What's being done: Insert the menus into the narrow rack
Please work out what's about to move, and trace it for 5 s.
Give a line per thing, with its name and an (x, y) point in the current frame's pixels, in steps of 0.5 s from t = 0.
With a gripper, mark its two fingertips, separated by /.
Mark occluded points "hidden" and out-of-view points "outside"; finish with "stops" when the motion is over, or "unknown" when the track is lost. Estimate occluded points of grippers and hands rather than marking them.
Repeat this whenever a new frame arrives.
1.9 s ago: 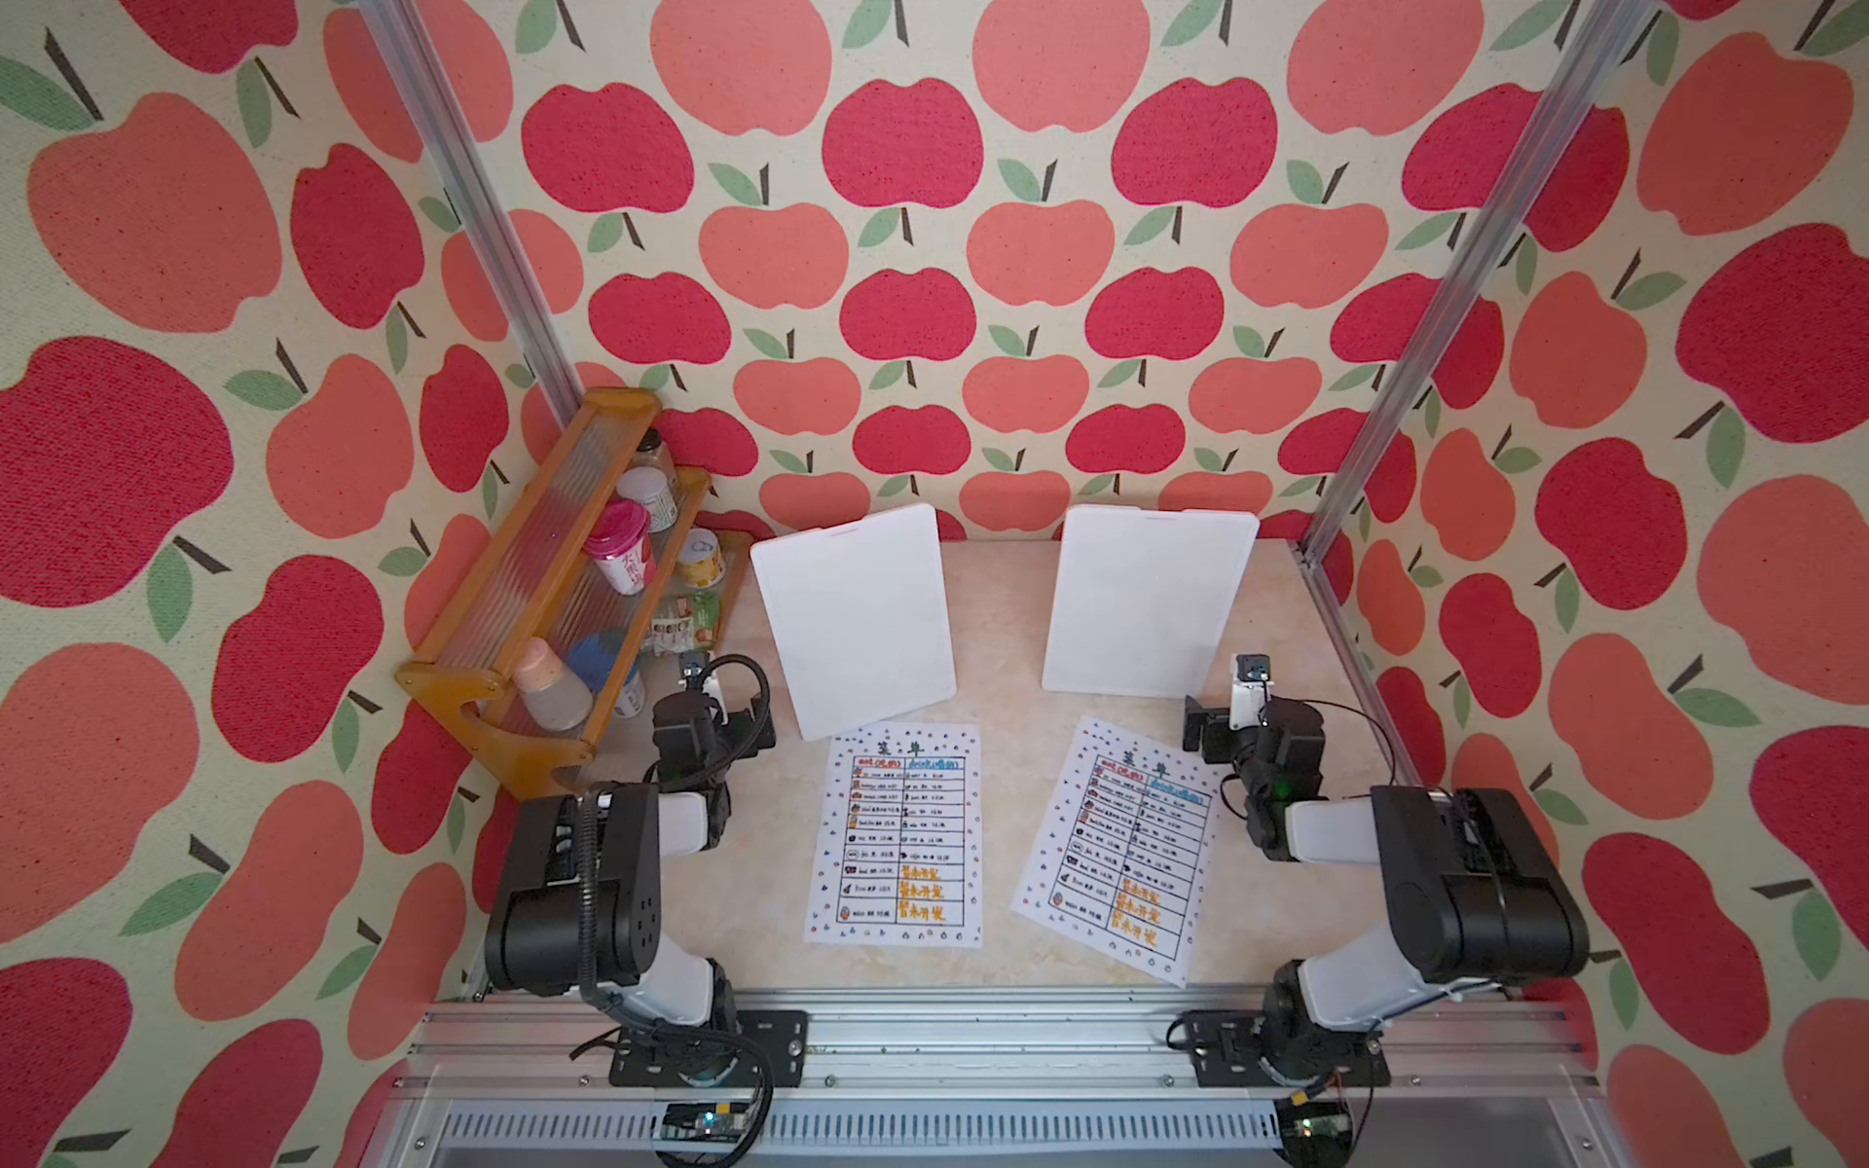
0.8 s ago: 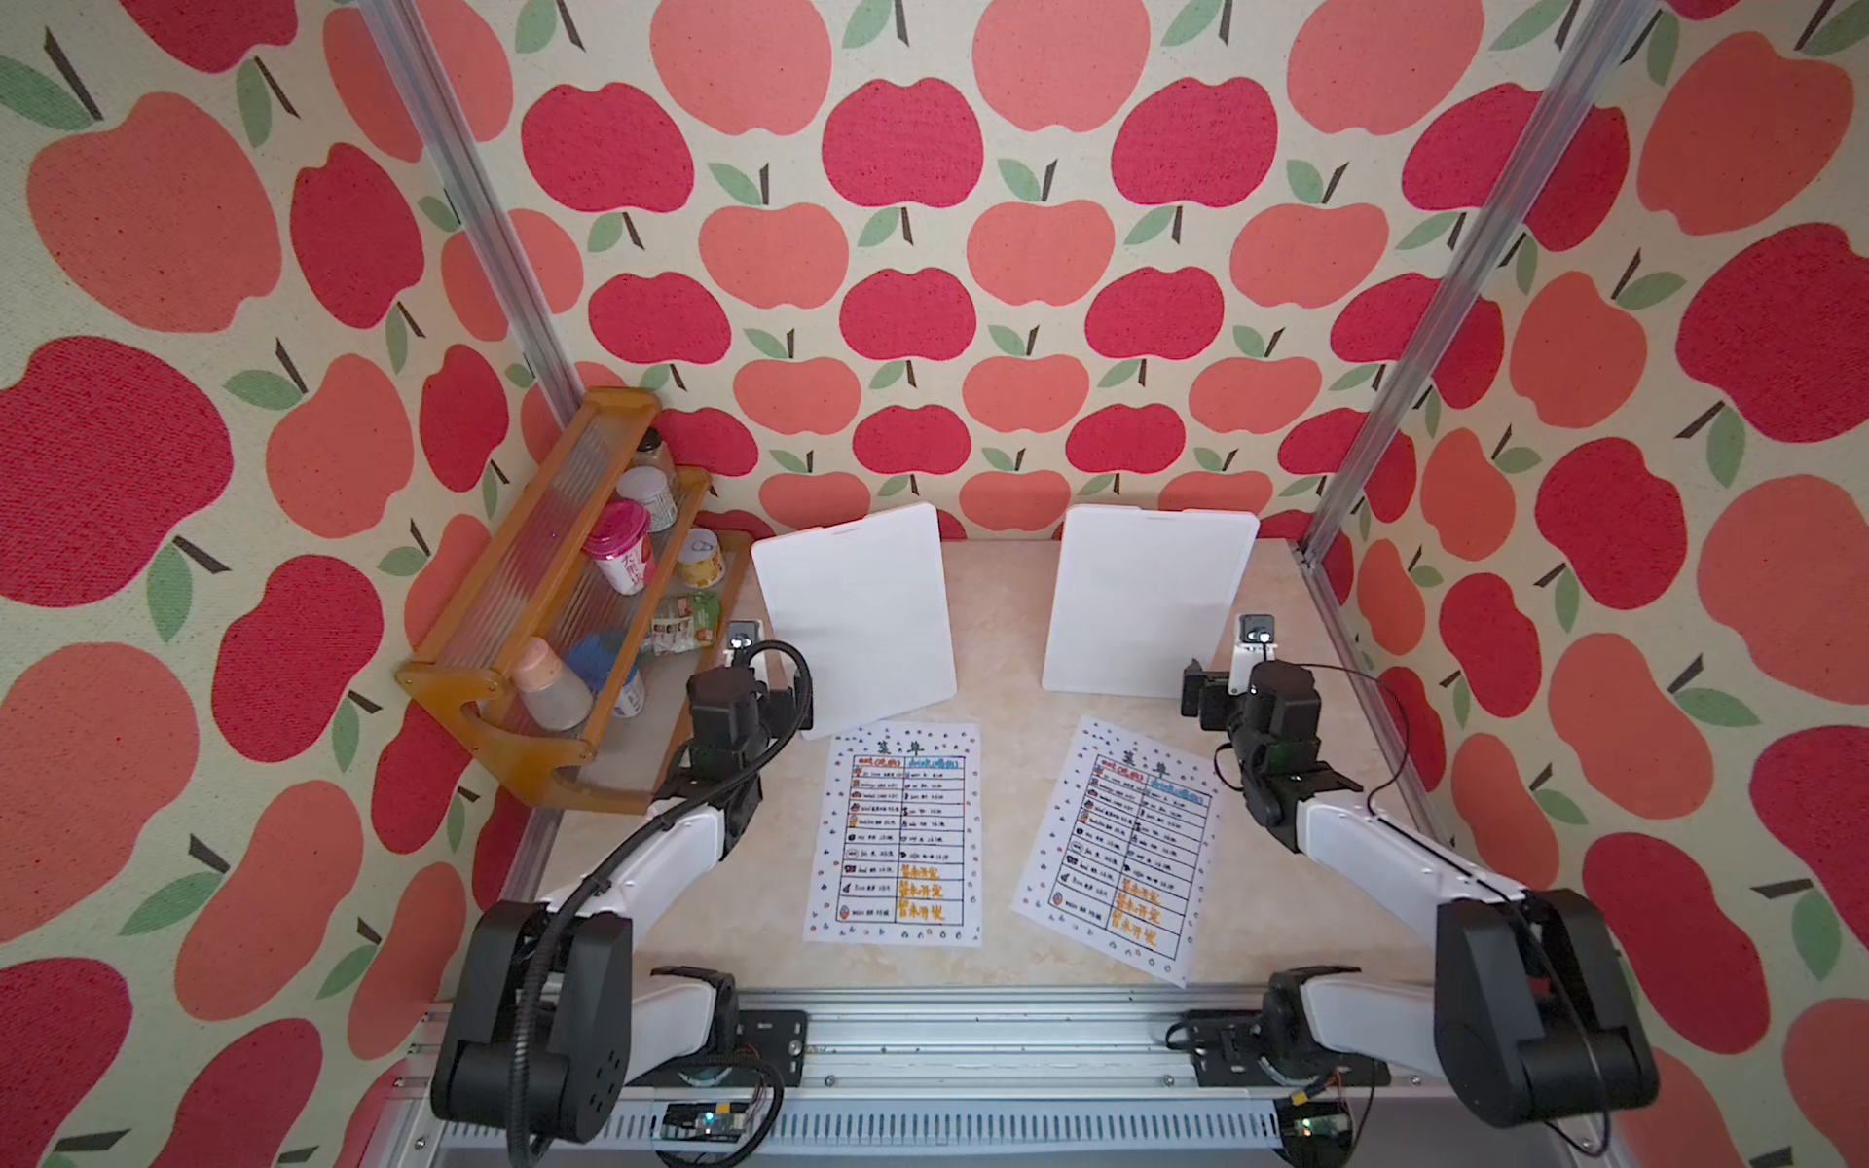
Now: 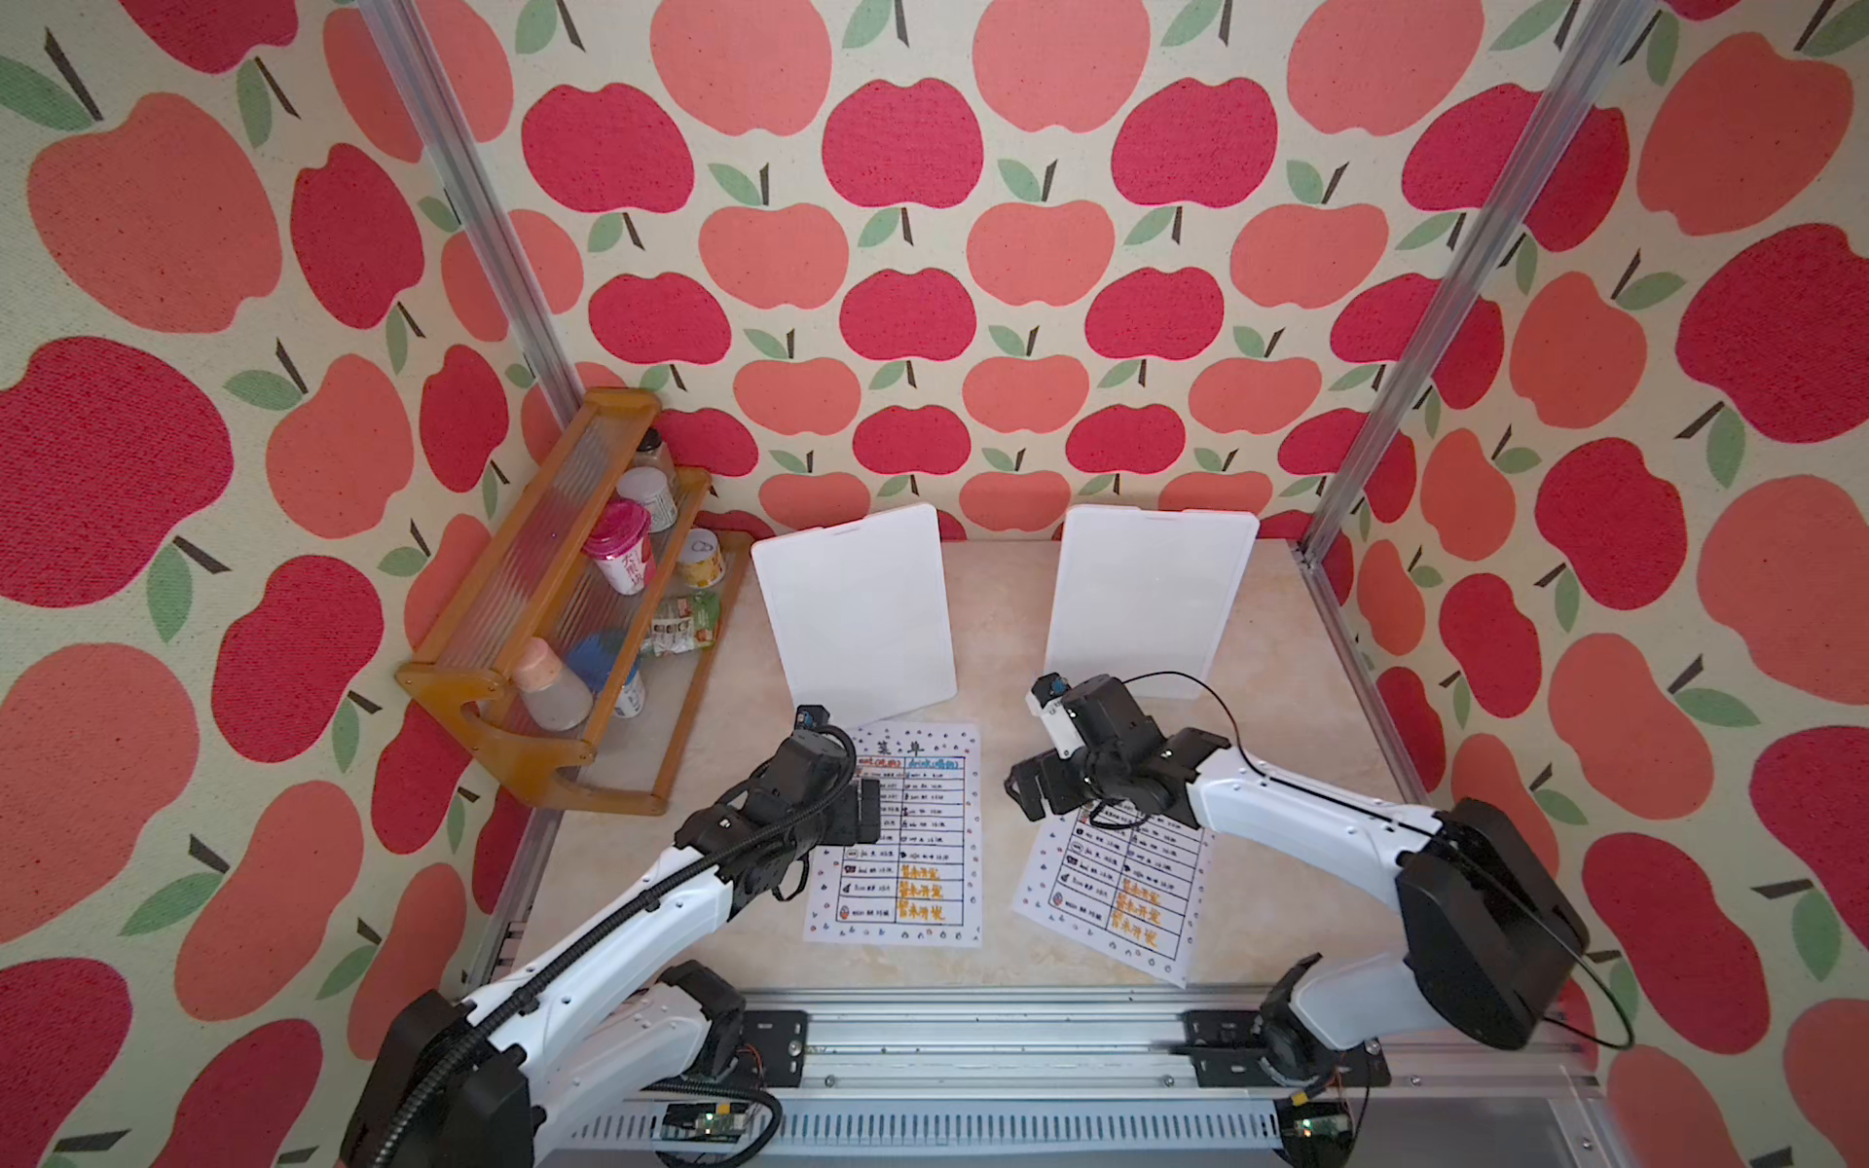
handwritten paper menu: (897, 835) (897, 835) (905, 818) (907, 819) (908, 815) (911, 785) (916, 614) (910, 510) (901, 481) (917, 486) (939, 492)
robot's left gripper: (802, 794)/(875, 796) (808, 852)/(876, 837) (838, 843)/(899, 823) (828, 859)/(888, 838) (816, 864)/(876, 841) (793, 809)/(852, 789) (773, 730)/(837, 713) (742, 585)/(803, 573) (775, 513)/(810, 510) (836, 505)/(860, 510) (869, 513)/(885, 520)
robot's right gripper: (1009, 787)/(1067, 762) (946, 807)/(1002, 795) (903, 799)/(957, 791) (912, 800)/(949, 795) (949, 809)/(951, 808) (945, 778)/(946, 777) (956, 631)/(957, 630) (929, 483)/(929, 482) (927, 475)/(927, 475) (929, 494)/(929, 493) (951, 493)/(951, 492)

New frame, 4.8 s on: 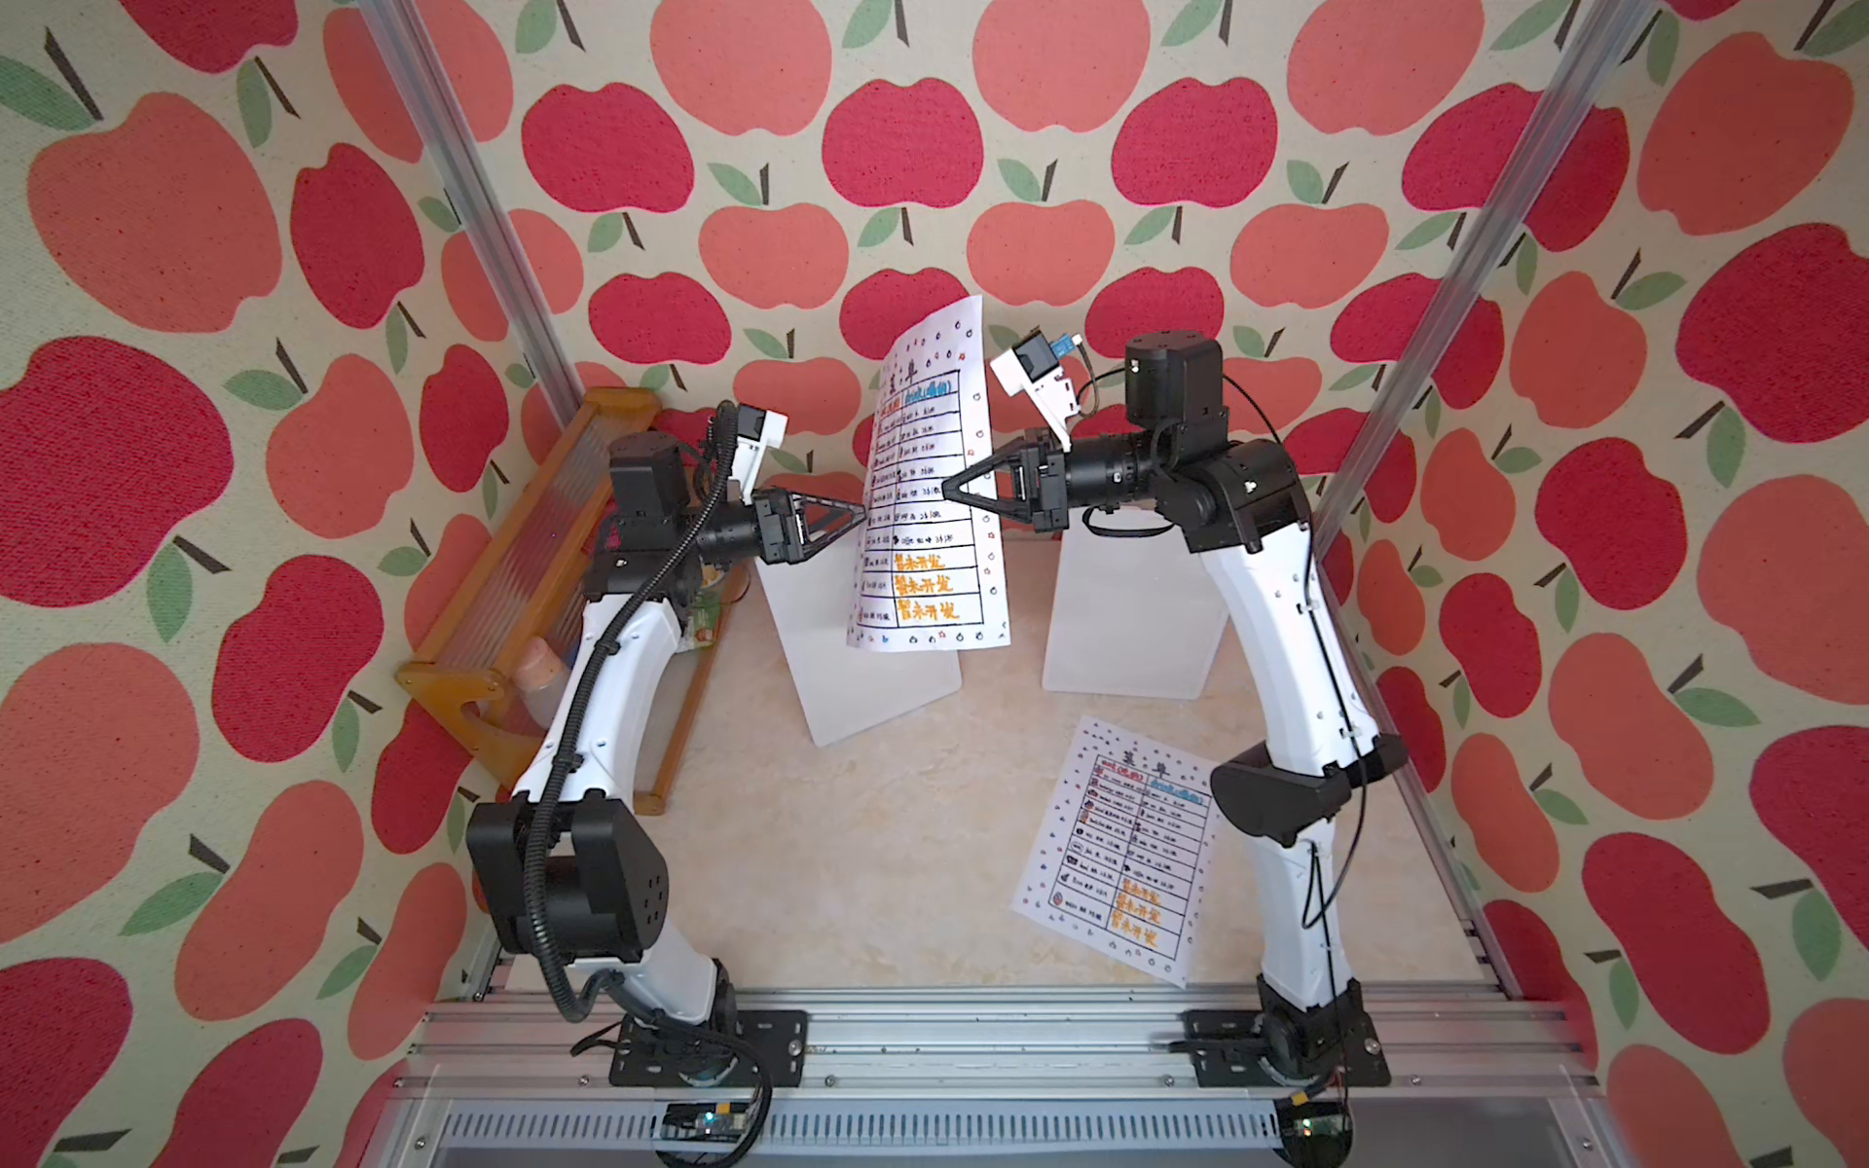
handwritten paper menu: (932, 488) (951, 499) (957, 499) (952, 527) (959, 525) (963, 509) (934, 491) (860, 434) (847, 419) (835, 400) (818, 385)
robot's left gripper: (845, 507)/(864, 512) (889, 520)/(899, 526) (913, 544)/(918, 552) (899, 563)/(904, 577) (902, 579)/(908, 598) (906, 584)/(912, 599) (899, 569)/(899, 570) (829, 509)/(830, 510) (812, 487)/(813, 488) (786, 459)/(788, 460) (781, 448)/(782, 449)
robot's right gripper: (942, 491)/(943, 491) (956, 500)/(957, 500) (980, 503)/(981, 503) (1004, 507)/(1005, 507) (1016, 503)/(1017, 503) (1029, 505)/(1030, 504) (1014, 505)/(1016, 504) (972, 524)/(1000, 503) (949, 526)/(980, 503) (930, 508)/(961, 483) (910, 506)/(941, 480)

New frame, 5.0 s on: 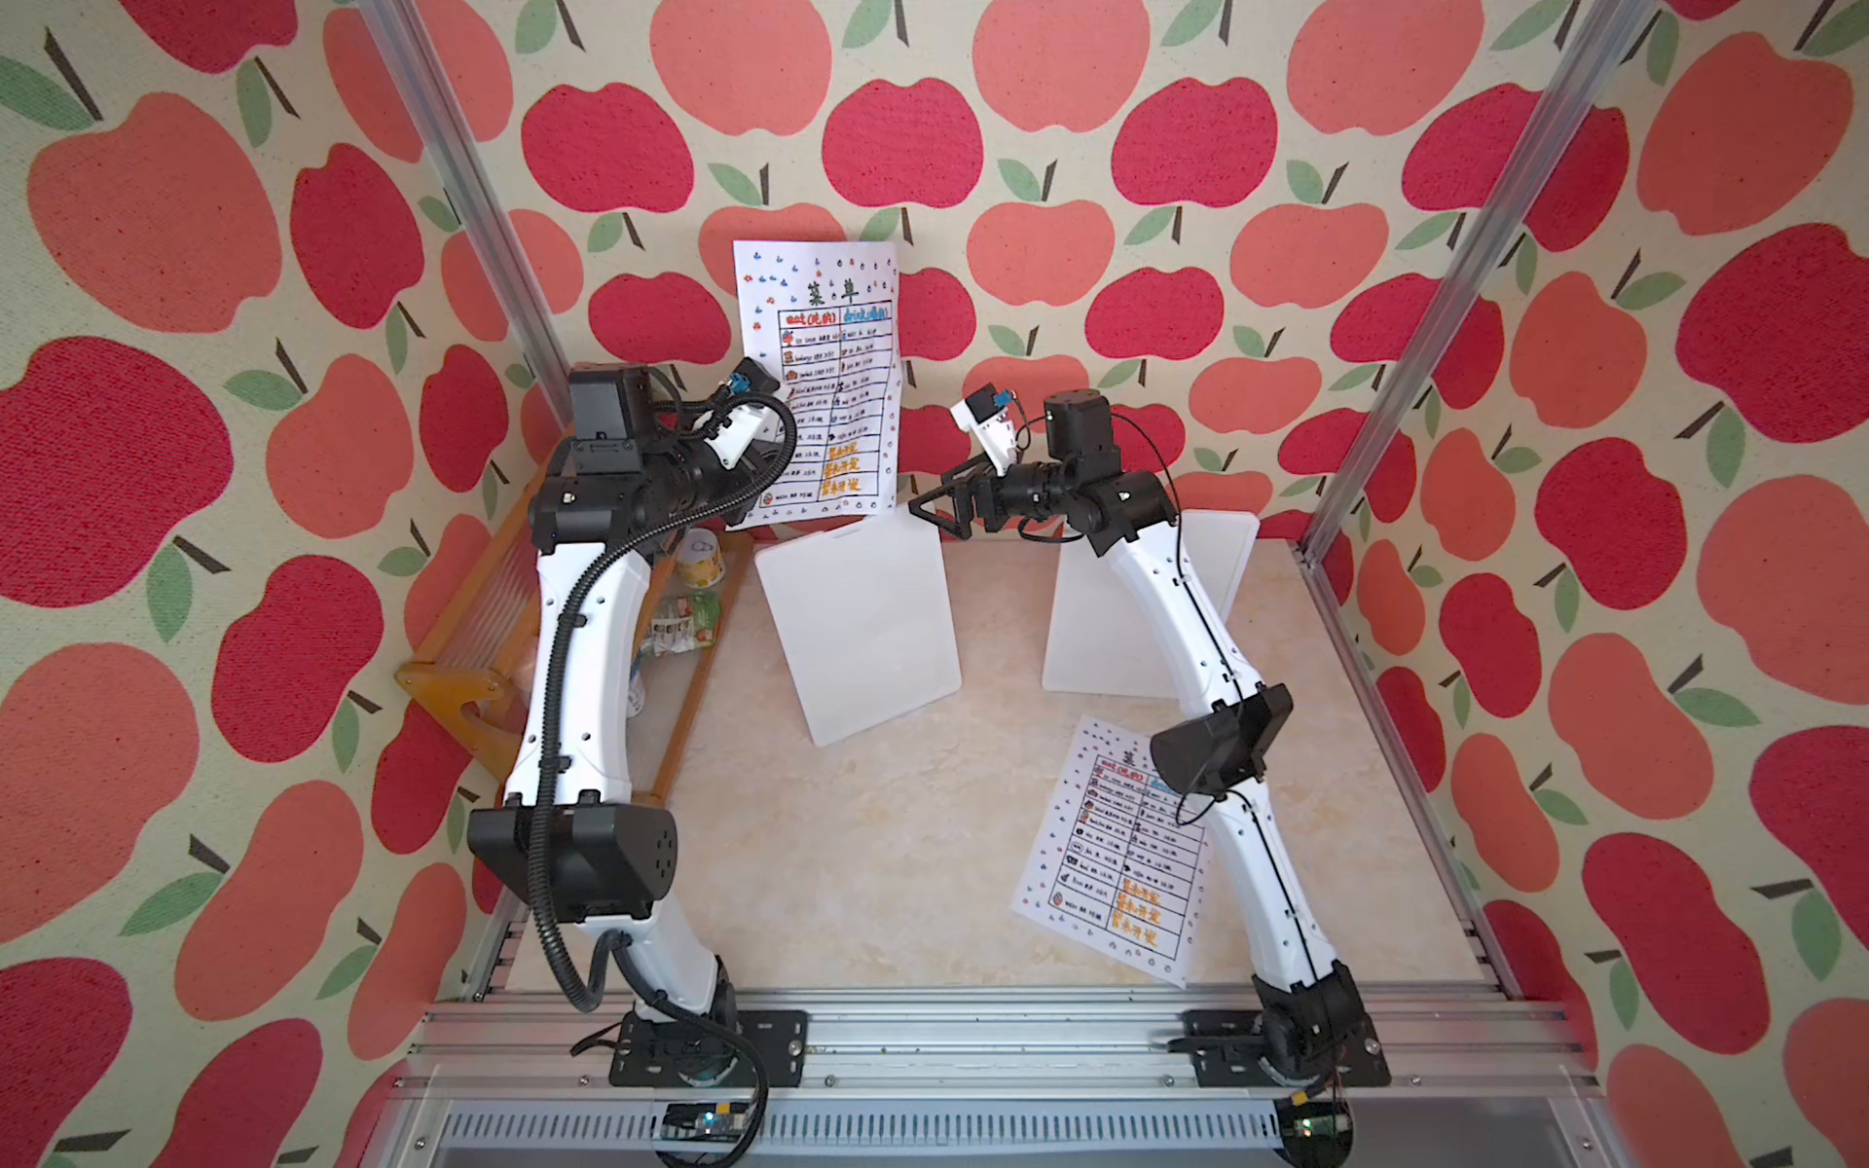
robot's left gripper: (781, 448)/(782, 449) (768, 455)/(769, 457) (763, 458)/(764, 459) (754, 468)/(755, 469) (744, 469)/(745, 470) (751, 467)/(752, 468) (760, 477)/(761, 479) (761, 483)/(762, 484) (759, 478)/(760, 479) (752, 478)/(753, 478) (738, 450)/(740, 451)
robot's right gripper: (910, 506)/(941, 480) (902, 505)/(936, 479) (894, 528)/(929, 503) (890, 541)/(925, 516) (884, 586)/(918, 561) (894, 578)/(931, 546) (894, 515)/(926, 478) (884, 471)/(899, 444) (878, 474)/(888, 458) (867, 477)/(868, 475) (846, 482)/(846, 481)

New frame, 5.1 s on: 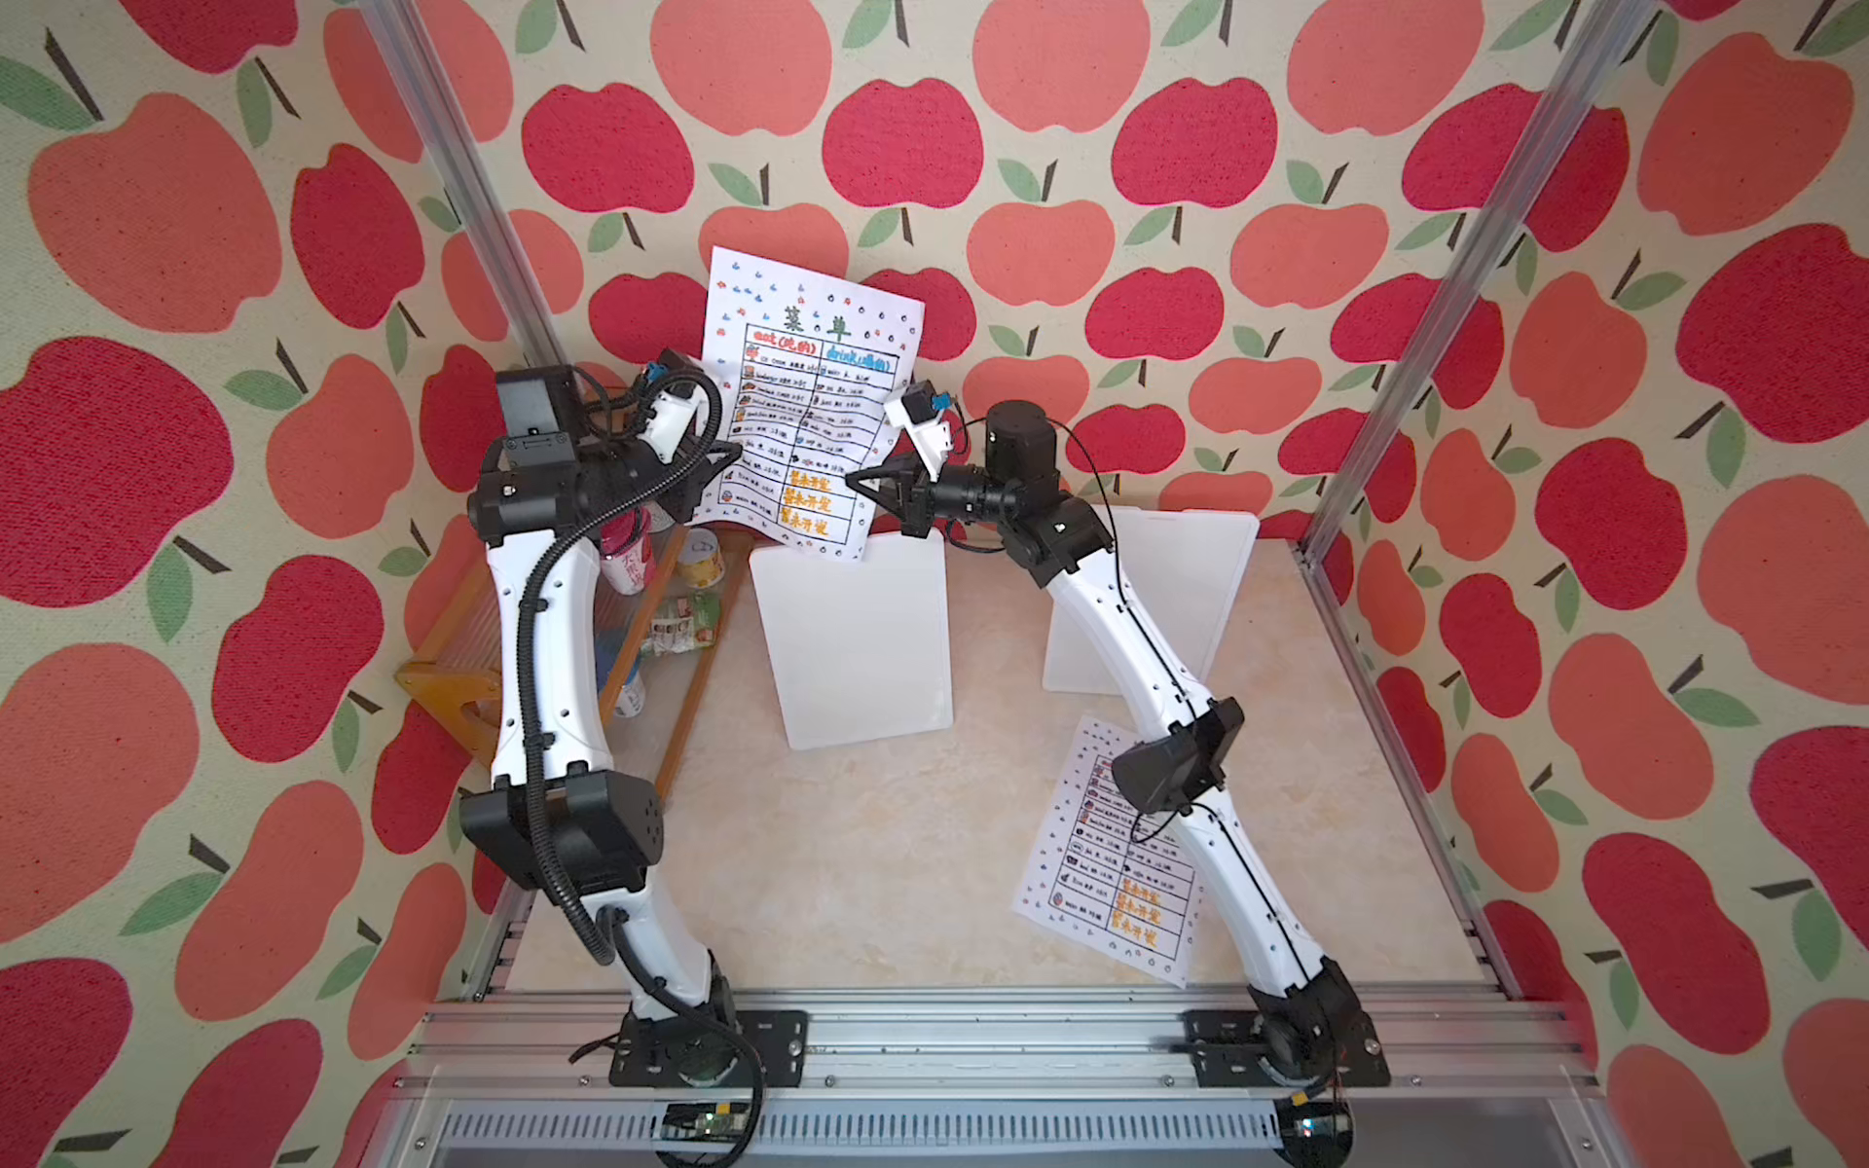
robot's left gripper: (738, 449)/(738, 450) (740, 427)/(741, 429) (741, 420)/(742, 421) (742, 420)/(746, 423) (735, 418)/(745, 425) (734, 412)/(737, 414) (741, 407)/(743, 409) (737, 404)/(738, 405) (738, 409)/(739, 410) (745, 414)/(746, 415) (757, 423)/(759, 424)

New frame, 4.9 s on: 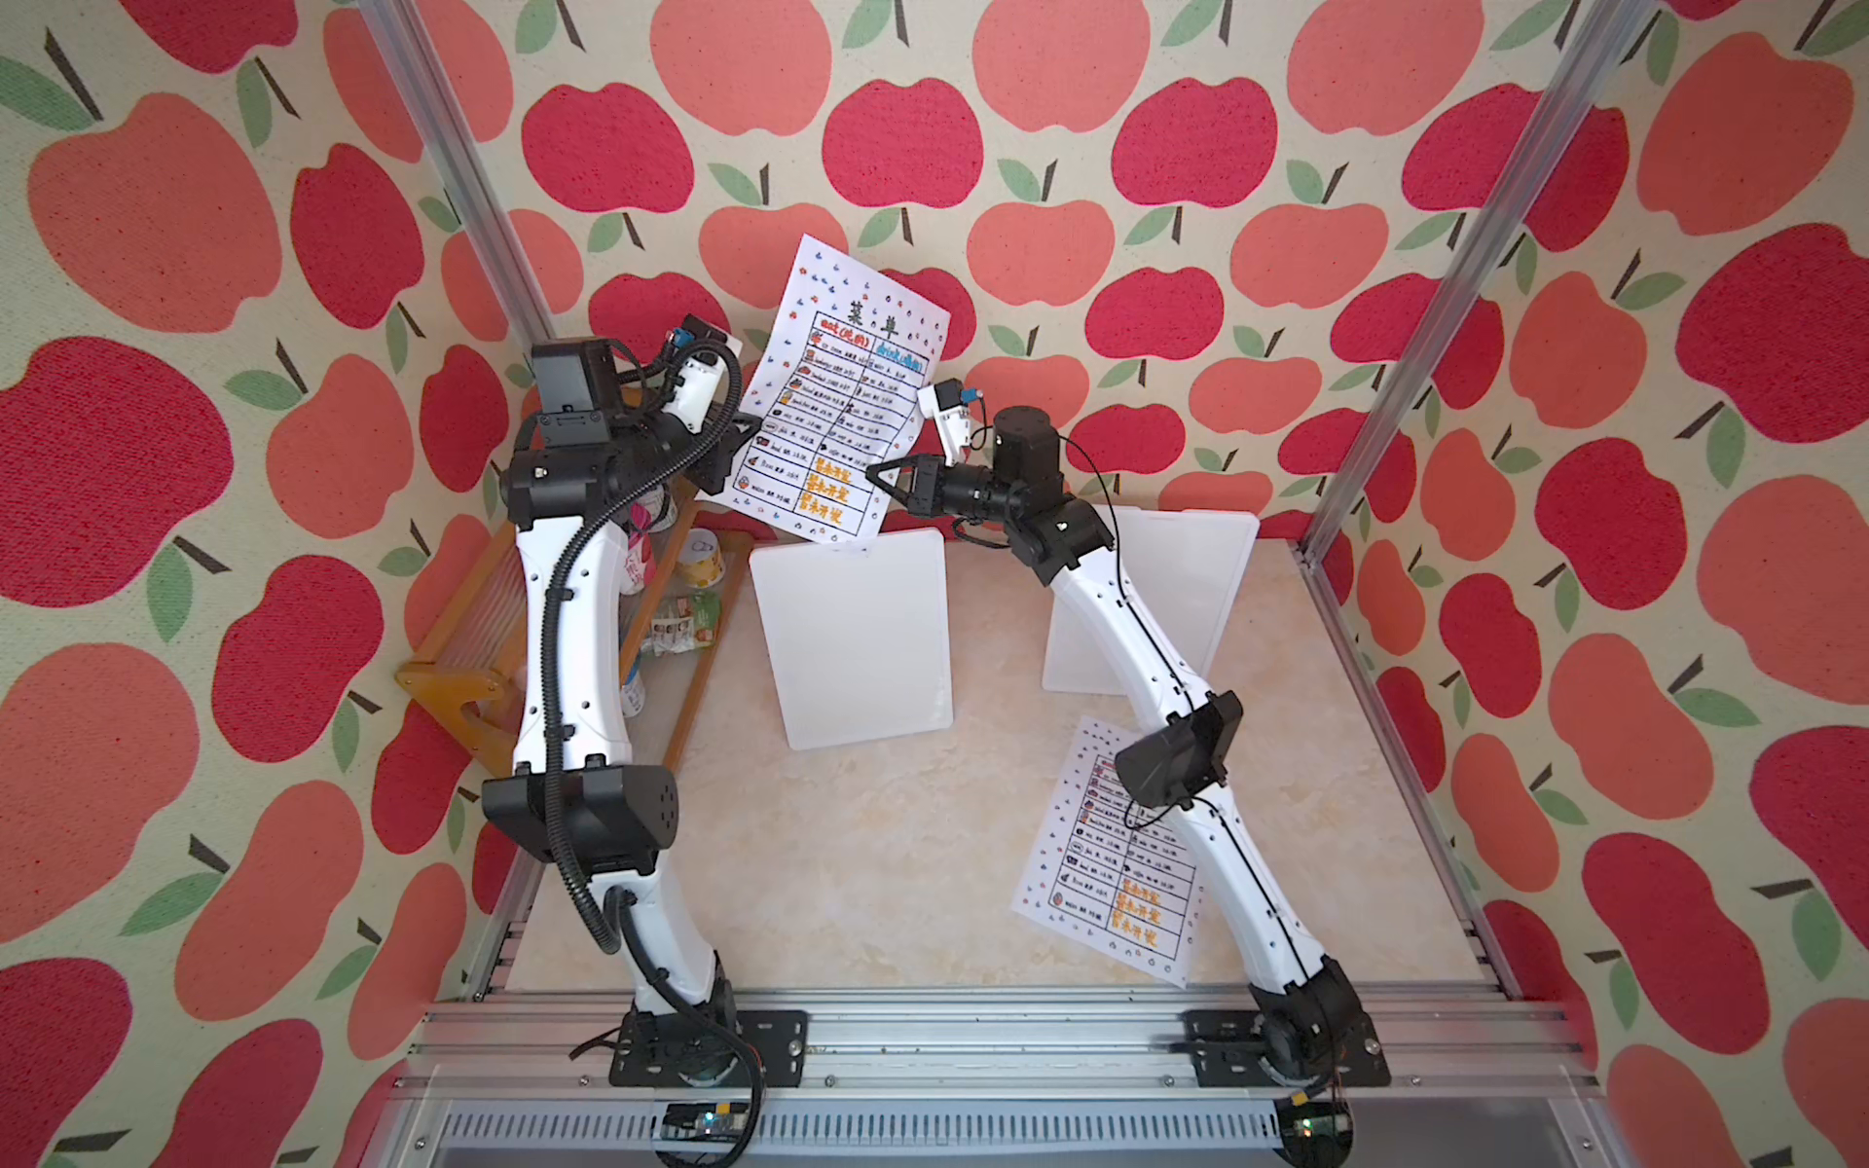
handwritten paper menu: (835, 397) (837, 412) (843, 427) (849, 434) (861, 432) (866, 438) (860, 450) (859, 457) (858, 461) (856, 456) (843, 456)
robot's left gripper: (756, 422)/(758, 422) (766, 437)/(767, 438) (777, 463)/(778, 463) (783, 474)/(785, 475) (785, 485)/(788, 487) (779, 496)/(782, 498) (759, 490)/(767, 495) (769, 499)/(775, 504) stops
robot's right gripper: (867, 472)/(868, 472) (880, 479)/(881, 479) (894, 492)/(895, 492) (905, 491)/(906, 490) (921, 491)/(921, 490) (924, 491)/(925, 490) (919, 505)/(919, 505) (920, 515)/(921, 514) (919, 517)/(920, 516) (909, 510)/(920, 494) (909, 484)/(915, 476)

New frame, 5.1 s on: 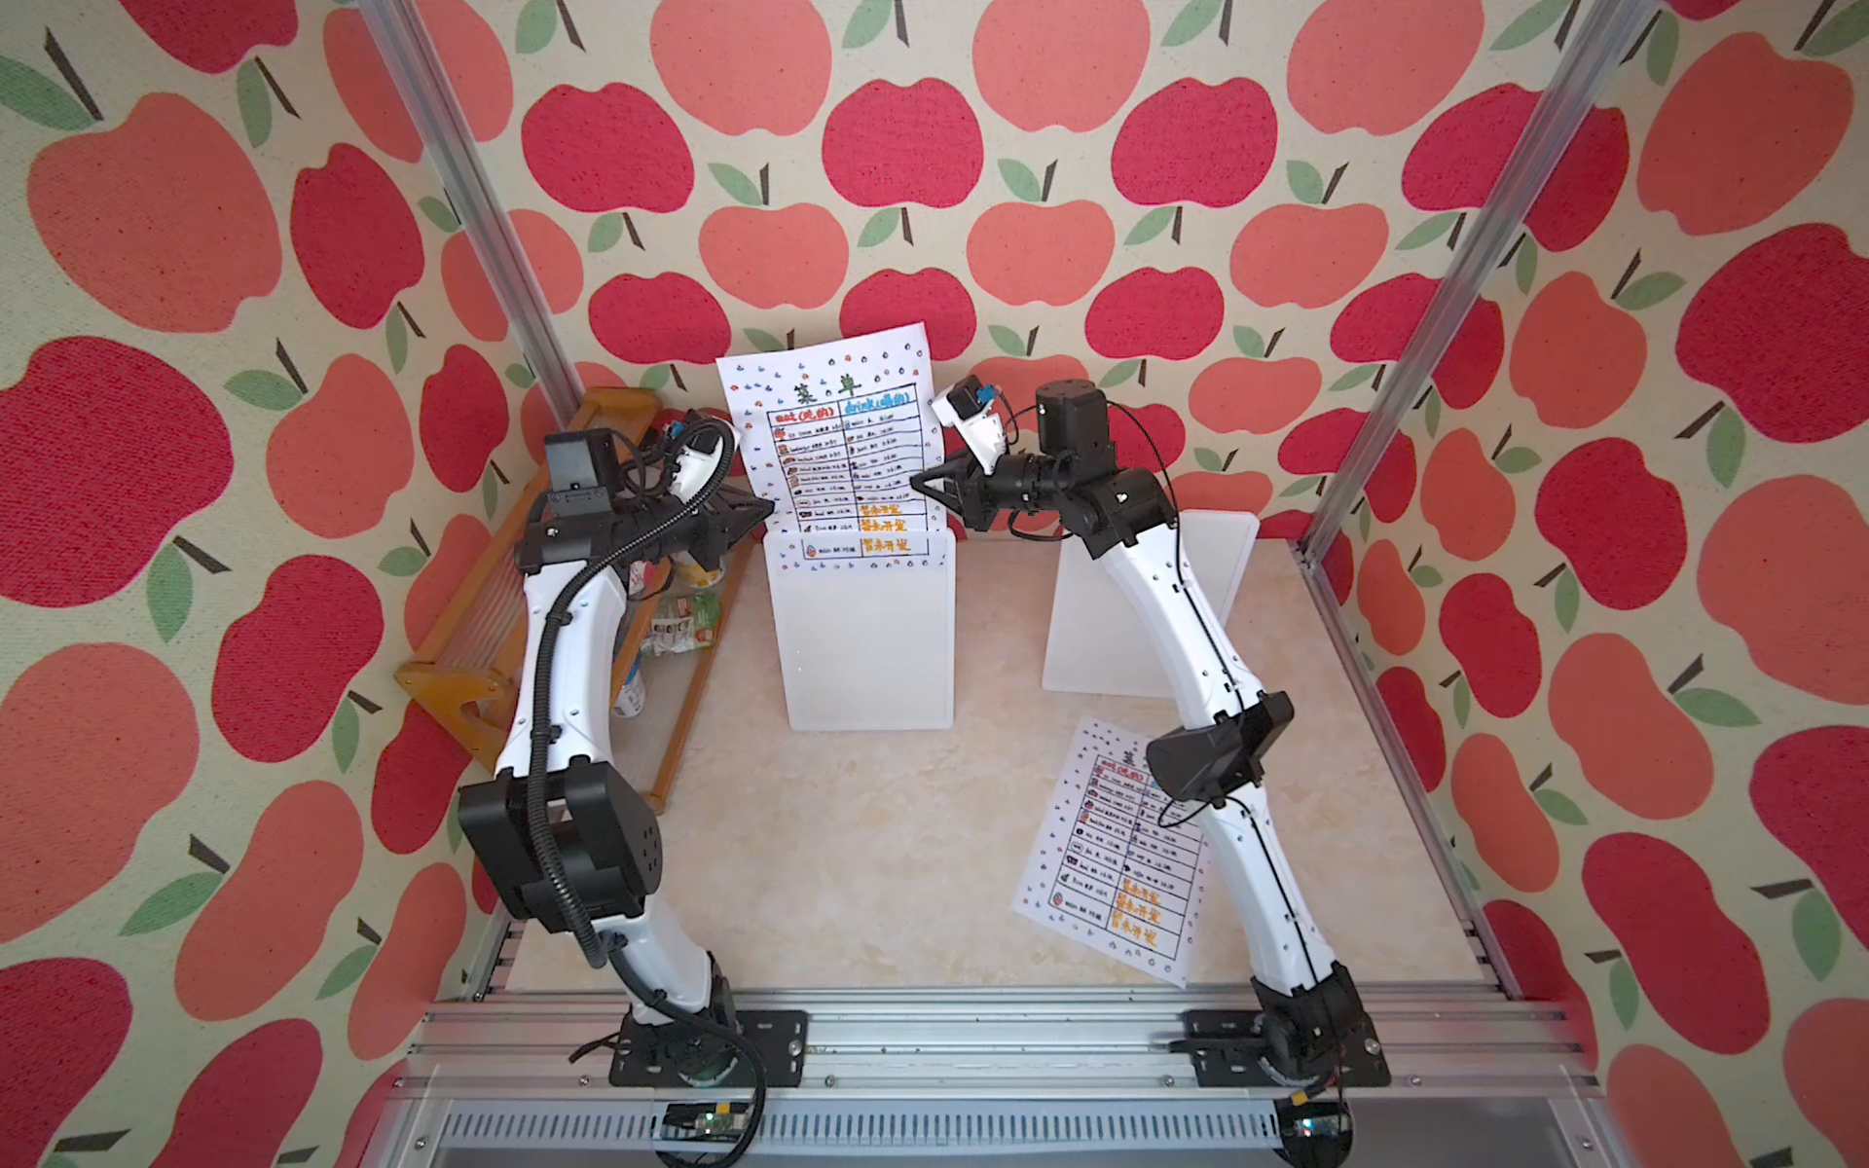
handwritten paper menu: (841, 456) (846, 458) (847, 458) (847, 458) (847, 457) (855, 471) (859, 499) (859, 497) (859, 499) (861, 507) (861, 522)

